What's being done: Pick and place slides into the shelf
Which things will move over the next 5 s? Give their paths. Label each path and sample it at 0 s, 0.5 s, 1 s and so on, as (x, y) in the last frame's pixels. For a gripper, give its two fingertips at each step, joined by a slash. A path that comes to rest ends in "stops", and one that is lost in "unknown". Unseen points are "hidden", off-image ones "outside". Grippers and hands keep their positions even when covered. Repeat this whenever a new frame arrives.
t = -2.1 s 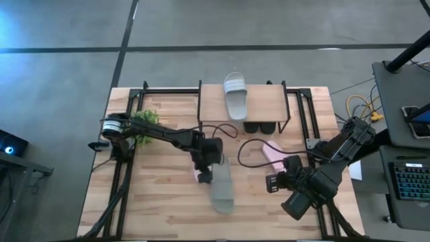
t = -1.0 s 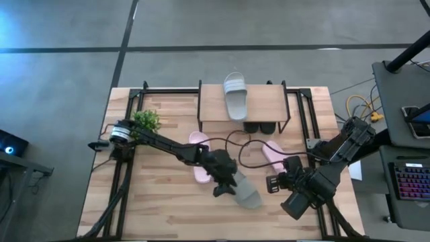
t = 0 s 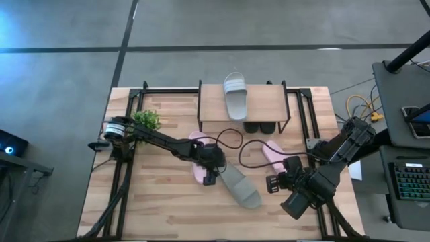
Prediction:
pink slide sandal: (201, 157) (203, 170) (204, 175) stops
robot's left gripper: (221, 166)/(221, 174) (215, 186)/(215, 190) (227, 184)/(226, 188) (222, 180)/(221, 184) (221, 192)/(219, 196) (202, 161)/(202, 165) (180, 153)/(181, 158) (168, 162)/(169, 166) stops
robot's right gripper: (278, 176)/(278, 176) (279, 176)/(279, 176) (279, 177)/(279, 177) (279, 176)/(279, 176) (276, 180)/(276, 180) (261, 193)/(261, 193) (246, 189)/(253, 186) (243, 191)/(251, 189) (236, 190)/(244, 188) (237, 191)/(245, 188) (247, 184)/(254, 181)

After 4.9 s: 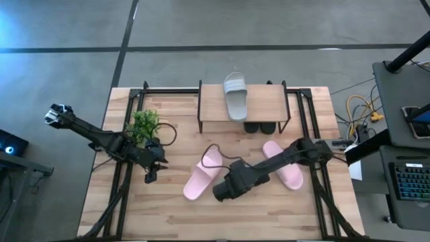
grey slide sandal: (242, 180) (242, 180) (242, 180) (242, 179) (242, 172) (233, 154) (224, 136) (245, 107) (266, 99) (266, 97) (261, 96)
robot's left gripper: (168, 163)/(167, 168) (168, 162)/(168, 167) (168, 162)/(168, 166) (168, 162)/(168, 166) (168, 162)/(168, 166) (168, 162)/(168, 166) (168, 161)/(168, 166) (169, 158)/(169, 163) (171, 148)/(172, 152) (172, 142)/(174, 146) (172, 142)/(174, 146)
robot's right gripper: (244, 185)/(251, 182) (244, 185)/(252, 182) (245, 182)/(252, 179) (248, 180)/(254, 177) (253, 174)/(254, 173) (243, 172)/(243, 172) (228, 143)/(228, 143) (254, 94)/(254, 94) (277, 88)/(277, 87) (269, 84)/(269, 83) (265, 84)/(265, 84)

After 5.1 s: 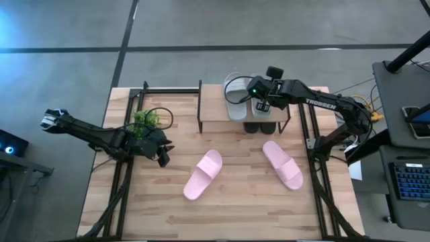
pink slide sandal: (203, 175) (203, 175) (203, 175) (203, 175) (203, 175) (206, 176) (218, 180) (218, 179) (218, 178) (220, 175) (224, 171)
robot's left gripper: (172, 142)/(174, 146) (172, 142)/(174, 146) (172, 143)/(174, 146) (172, 144)/(174, 147) (180, 159)/(181, 163) (193, 169)/(193, 170) (213, 173)/(213, 174) (204, 173)/(204, 173) (202, 175)/(202, 175) (207, 175)/(207, 175) (213, 167)/(213, 168)
robot's right gripper: (264, 85)/(264, 85) (262, 91)/(262, 90) (264, 95)/(268, 89) (262, 109)/(266, 103) (257, 148)/(260, 142) (255, 170)/(256, 169) (251, 179)/(251, 178) (244, 193)/(245, 192) (236, 187)/(237, 186) (230, 164)/(231, 164) (259, 162)/(260, 161)

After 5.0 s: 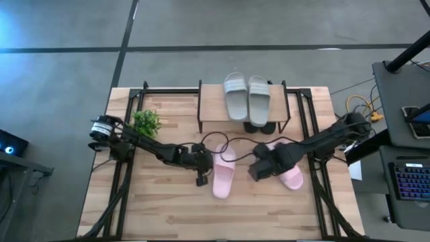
pink slide sandal: (283, 165) (283, 165) (283, 165) (284, 167) (286, 171) (288, 175) (287, 176) (286, 175) (287, 175) (285, 177) (271, 175)
robot's left gripper: (213, 167)/(213, 168) (211, 170)/(211, 170) (209, 171)/(209, 171) (208, 172)/(208, 172) (208, 172)/(208, 172) (208, 172)/(208, 172) (202, 172)/(202, 173) stops
robot's right gripper: (259, 162)/(260, 161) (279, 168)/(279, 167) (284, 172)/(284, 166) (283, 172)/(283, 166) (284, 177)/(284, 171) (286, 184)/(287, 182) (287, 183)/(287, 183) (279, 186)/(279, 182) (286, 187)/(285, 180) (292, 187)/(291, 183) (295, 190)/(295, 189)

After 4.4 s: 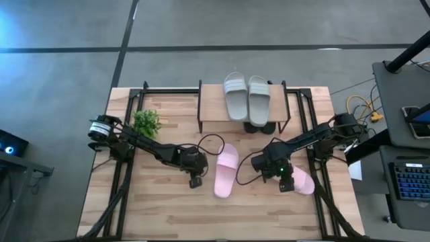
pink slide sandal: (288, 177) (274, 175) (260, 173) (236, 165) (212, 155) (187, 146) (191, 155) (196, 163) (197, 156) stops
robot's left gripper: (203, 171)/(203, 172) (203, 171)/(203, 171) (202, 172)/(202, 172) (198, 168)/(198, 168) (186, 173)/(186, 173) (182, 183)/(182, 183) (180, 179)/(180, 179) (180, 179)/(180, 179) (180, 179)/(180, 179) (176, 175)/(176, 175) (177, 179)/(177, 179)
robot's right gripper: (291, 187)/(290, 181) (294, 189)/(294, 188) (280, 199)/(280, 199) (233, 164)/(233, 164) (200, 154)/(201, 154) (178, 148)/(178, 148) (179, 167)/(181, 167) (192, 178)/(197, 175) (213, 175)/(215, 167) (210, 158)/(211, 152) (210, 154)/(210, 154)

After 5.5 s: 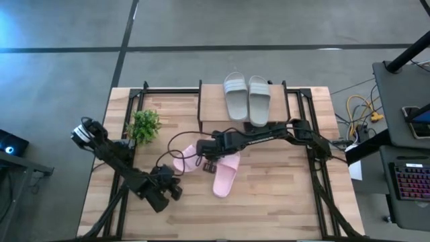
pink slide sandal: (226, 169) (229, 177) (229, 177) (233, 189) (236, 197) stops
pink slide sandal: (198, 154) (204, 162) (201, 165) (202, 169) (204, 172) (204, 172) (199, 185) (197, 190) (198, 191) (200, 192) (203, 192)
robot's left gripper: (180, 180)/(180, 180) (183, 172)/(183, 172) (180, 169)/(180, 170) (169, 157)/(170, 157) (169, 158)/(170, 158) (177, 170)/(177, 170) (180, 168)/(180, 168) (182, 162)/(182, 162) (178, 177)/(178, 177) (186, 179)/(186, 179) (188, 175)/(188, 175)
robot's right gripper: (207, 154)/(207, 154) (211, 167)/(211, 167) (191, 166)/(191, 165) (200, 184)/(200, 184) (202, 161)/(202, 161) (216, 154)/(216, 154) (208, 172)/(208, 171) (207, 170)/(207, 169) (212, 163)/(212, 163) (217, 169)/(217, 169) (218, 166)/(218, 165)

